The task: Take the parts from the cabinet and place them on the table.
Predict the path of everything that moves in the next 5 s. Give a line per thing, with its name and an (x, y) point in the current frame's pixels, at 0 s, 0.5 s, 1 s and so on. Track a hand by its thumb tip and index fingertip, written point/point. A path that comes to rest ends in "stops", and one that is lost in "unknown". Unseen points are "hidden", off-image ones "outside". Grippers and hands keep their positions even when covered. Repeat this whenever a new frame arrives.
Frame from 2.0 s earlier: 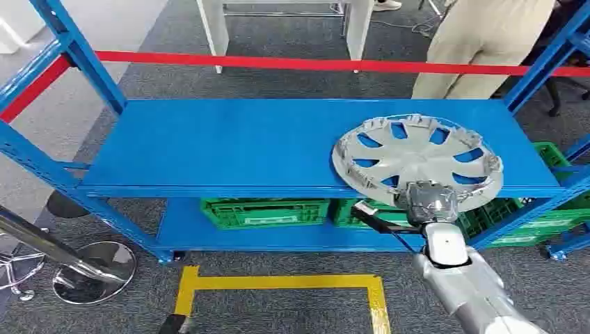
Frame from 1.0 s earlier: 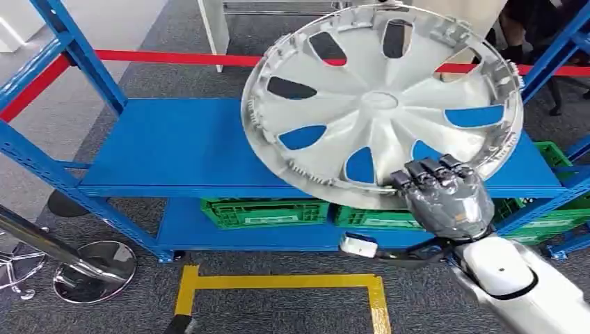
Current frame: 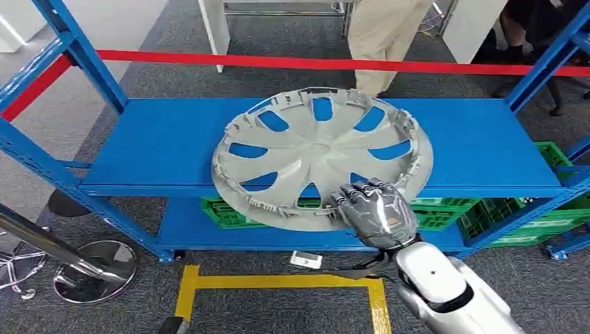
gray plastic wheel cover: (322, 160) (317, 157) (323, 156) (328, 156) (334, 156) (347, 161) (367, 163) (358, 159) (360, 160) (382, 168) (389, 157)
right robot hand: (347, 181)/(329, 198) (343, 179)/(325, 196) (347, 178)/(330, 194) (352, 177)/(334, 193) (357, 177)/(340, 193) (369, 181)/(353, 196) (383, 183)/(367, 199) (382, 180)/(364, 196) (384, 182)/(366, 197) (406, 191)/(386, 207) (409, 182)/(388, 197)

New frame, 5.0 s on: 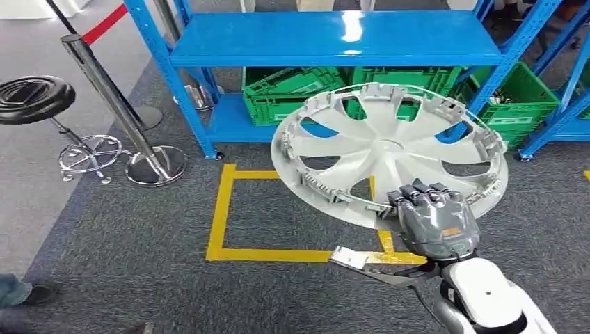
gray plastic wheel cover: (389, 157) (395, 157) (402, 156) (397, 154) (401, 152) (398, 156) (398, 156) (399, 154) (398, 153) stops
right robot hand: (409, 182)/(388, 197) (418, 182)/(397, 196) (423, 182)/(400, 196) (420, 180)/(397, 194) (421, 179)/(397, 192) (419, 180)/(396, 194) (420, 181)/(397, 195) (420, 180)/(397, 194) (423, 179)/(401, 194) (424, 177)/(402, 192) (423, 176)/(400, 189)

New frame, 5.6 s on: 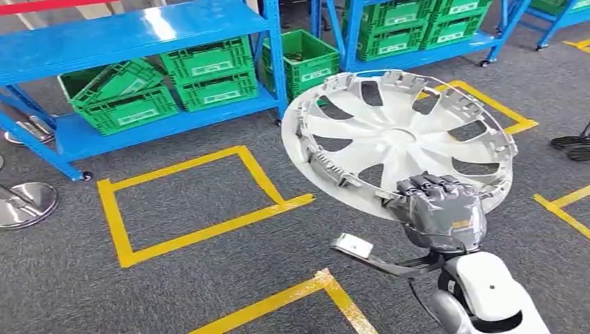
gray plastic wheel cover: (398, 148) (410, 149) (421, 151) (423, 152) (412, 151) (404, 151) (411, 152) (395, 153) (418, 153) (405, 152) (427, 156)
right robot hand: (422, 174)/(398, 185) (430, 177)/(406, 187) (439, 179)/(414, 188) (441, 180)/(416, 189) (435, 179)/(409, 191) (430, 178)/(403, 193) (433, 179)/(407, 192) (427, 179)/(405, 196) (438, 180)/(411, 194) (434, 179)/(409, 196) (446, 183)/(419, 196)

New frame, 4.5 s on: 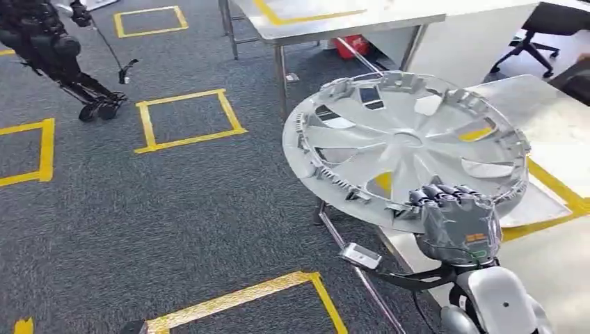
gray plastic wheel cover: (405, 152) (427, 156) (422, 158) (436, 161) (438, 164) (439, 165) (436, 164) (448, 166) (446, 168) (438, 171) (430, 173)
right robot hand: (434, 179)/(409, 196) (446, 183)/(419, 196) (447, 185)/(422, 200) (455, 190)/(430, 202) (456, 191)/(430, 204) (460, 193)/(434, 207) (457, 192)/(432, 207) (463, 193)/(438, 207) (461, 195)/(436, 207) (457, 194)/(435, 205) (450, 192)/(430, 202)

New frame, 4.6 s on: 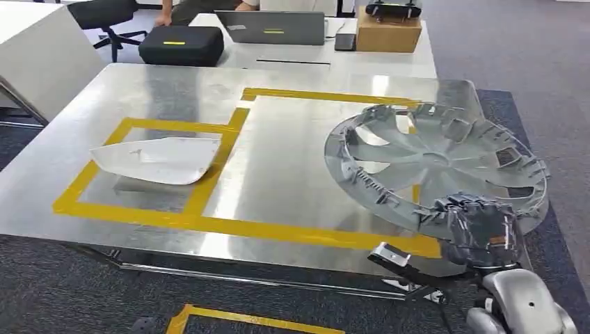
gray plastic wheel cover: (436, 172) (428, 173) (420, 174) (403, 177) (383, 180) (362, 185) (355, 182) (346, 178) (343, 173) (343, 168) (343, 168)
right robot hand: (456, 194)/(435, 205) (448, 191)/(428, 202) (440, 189)/(422, 199) (426, 190)/(408, 202) (411, 192)/(393, 208) (395, 197)/(375, 188) (389, 192)/(369, 176) (380, 189)/(355, 171) (381, 182)/(356, 164) (385, 174)/(363, 157) (395, 170)/(371, 148)

